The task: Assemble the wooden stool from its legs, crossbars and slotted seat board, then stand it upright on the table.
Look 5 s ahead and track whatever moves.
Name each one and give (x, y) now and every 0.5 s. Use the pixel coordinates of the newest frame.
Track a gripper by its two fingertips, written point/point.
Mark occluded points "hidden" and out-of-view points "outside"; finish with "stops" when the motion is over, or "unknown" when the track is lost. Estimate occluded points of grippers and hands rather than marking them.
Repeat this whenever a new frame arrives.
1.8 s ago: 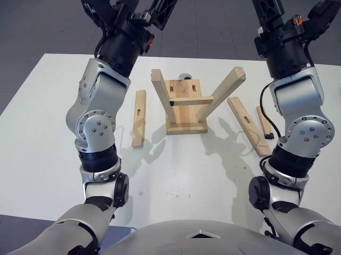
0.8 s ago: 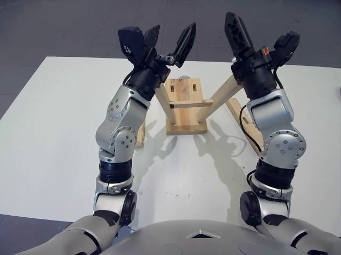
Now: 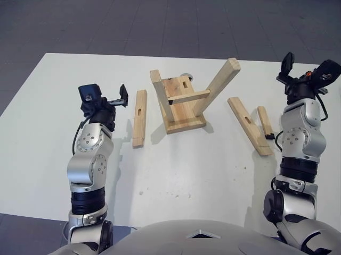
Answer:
partly assembled wooden stool: (190, 98) (178, 101) (167, 104) (155, 107) (163, 107) (206, 115) (222, 121) (222, 120) (216, 116) (204, 106) (208, 95)
slotted wooden leg: (139, 118) (138, 119) (137, 119) (134, 118) (127, 116) stops
left gripper: (93, 87)/(123, 84) (83, 78)/(115, 75) (73, 69)/(106, 66) (61, 61)/(95, 58) (77, 63)/(112, 65) (147, 70)/(176, 87) (148, 64)/(178, 82) (136, 62)/(167, 77) (139, 67)/(169, 81) (141, 69)/(170, 83) (144, 73)/(172, 87)
right gripper: (290, 52)/(322, 65) (256, 65)/(285, 70) (221, 78)/(248, 75) (196, 86)/(221, 78) (217, 68)/(246, 65) (287, 22)/(309, 22) (253, 68)/(272, 48) (210, 120)/(227, 95) (217, 122)/(231, 106) (225, 111)/(237, 97) (238, 90)/(249, 68)

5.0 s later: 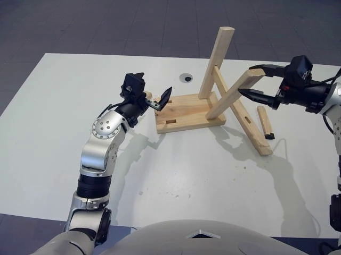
partly assembled wooden stool: (208, 95) (207, 94) (207, 89) (203, 88) (200, 87) (197, 87) stops
short wooden crossbar with black tip: (265, 122) (265, 122) hidden (265, 122) hidden hidden (265, 122) (265, 122) (265, 123) (246, 84) (222, 35)
left gripper: (144, 73)/(172, 87) (127, 67)/(156, 79) (133, 70)/(161, 84) (139, 82)/(161, 100) (145, 91)/(165, 111) (151, 100)/(169, 121) (128, 80)/(155, 93) (125, 77)/(153, 90) (127, 81)/(154, 93) (150, 56)/(171, 60) (180, 24)/(191, 17)
right gripper: (238, 90)/(249, 68) (217, 124)/(236, 110) (213, 108)/(236, 98) (208, 122)/(231, 107) (218, 112)/(243, 98) (228, 102)/(256, 88) (259, 110)/(288, 105) (260, 122)/(286, 119) (262, 126)/(275, 124) (243, 94)/(256, 89) (220, 54)/(234, 44)

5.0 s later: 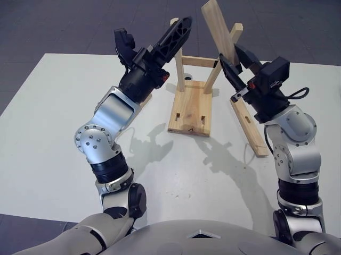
short wooden crossbar with black tip: (222, 35) (202, 56) (198, 61) (173, 65) (111, 71) (120, 94) (121, 95) (122, 99) (121, 102) (119, 102) (117, 103)
left gripper: (180, 24)/(191, 17) (196, 30)/(211, 24) (194, 36)/(204, 33) (165, 44)/(172, 42) (100, 54)/(108, 52) (112, 80)/(120, 80) (113, 82)/(121, 81) (114, 87)/(122, 86) (110, 91)/(120, 88) (104, 86)/(120, 84) (98, 80)/(119, 79)
right gripper: (220, 54)/(234, 44) (201, 73)/(213, 63) (198, 77)/(209, 67) (200, 79)/(215, 67) (207, 82)/(231, 65) (207, 84)/(240, 63) (205, 85)/(238, 64) (205, 84)/(237, 63) (205, 82)/(238, 60) stops

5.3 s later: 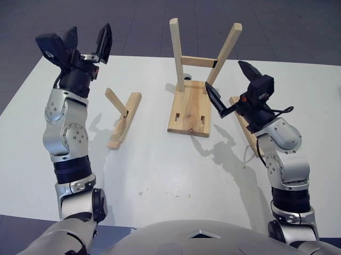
left gripper: (76, 27)/(109, 23) (90, 39)/(118, 37) (91, 59)/(118, 56) (95, 59)/(122, 57) (92, 62)/(119, 59) (93, 62)/(119, 58) (99, 59)/(126, 57) (103, 65)/(128, 63) (90, 29)/(119, 22) (95, 45)/(123, 40) (95, 50)/(124, 46)
right gripper: (205, 81)/(238, 61) (207, 81)/(240, 62) (206, 82)/(239, 62) (205, 83)/(238, 63) (204, 85)/(237, 65) (203, 86)/(235, 66) (202, 87)/(234, 67) stops

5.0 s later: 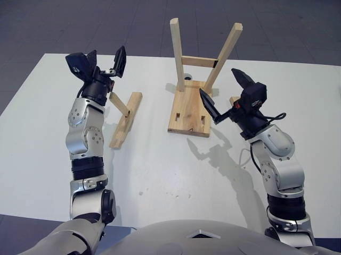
slotted wooden leg: (126, 120) (126, 120) (128, 119) (132, 119) (134, 117) (134, 115) (135, 115) (135, 115) (136, 115) (138, 114) (168, 93)
short wooden crossbar with black tip: (119, 104) (119, 104) (131, 105) (149, 119) (153, 121) (154, 121) (155, 118) (155, 118) (155, 119) (157, 123) (185, 103)
left gripper: (95, 50)/(124, 46) (94, 48)/(122, 44) (110, 70)/(135, 67) (105, 64)/(135, 67) (113, 89)/(135, 92) (123, 120)/(135, 124) (118, 75)/(126, 75) (124, 111)/(133, 115) (126, 125)/(139, 133) (124, 127)/(134, 131) (143, 113)/(153, 118)
right gripper: (200, 88)/(232, 69) (200, 88)/(232, 69) (200, 88)/(232, 69) (198, 91)/(230, 73) (199, 92)/(230, 74) (199, 93)/(230, 74) (207, 83)/(239, 65) (207, 83)/(239, 66) (205, 85)/(237, 67) (204, 87)/(236, 70) (219, 56)/(248, 45)

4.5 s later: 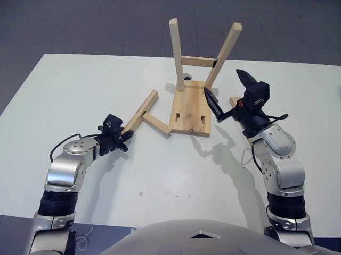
partly assembled wooden stool: (197, 87) (197, 87) (197, 87) (197, 87) (197, 87) (197, 87) (197, 86) (215, 83) (223, 79) (215, 78) (211, 78)
slotted wooden leg: (138, 114) (168, 93) (198, 71) (223, 53) (225, 52) (240, 76) (246, 93) (259, 88) (264, 85) (257, 85) (251, 81)
slotted wooden leg: (249, 126) (249, 126) (249, 126) (249, 126) (249, 126) (249, 126) (249, 126) (250, 127) (248, 126) (245, 125) (242, 124)
short wooden crossbar with black tip: (157, 123) (185, 103) (214, 83) (235, 65) (228, 55) (224, 74) (221, 90) (230, 89) (233, 91) (227, 94) (222, 91)
left gripper: (124, 127)/(134, 131) (143, 113)/(153, 118) (162, 100)/(172, 105) (175, 87)/(186, 91) (166, 76)/(178, 76) (134, 70)/(142, 67) (126, 82)/(139, 74) (136, 94)/(154, 83) (137, 96)/(157, 86) (138, 97)/(158, 87) (140, 97)/(160, 88)
right gripper: (204, 87)/(236, 70) (219, 56)/(248, 45) (234, 25)/(261, 20) (247, 0)/(270, 0) (251, 2)/(266, 0) (261, 41)/(273, 42) (263, 68)/(276, 72) (271, 62)/(286, 67) (271, 61)/(286, 65) (259, 65)/(273, 67) (251, 60)/(265, 61)

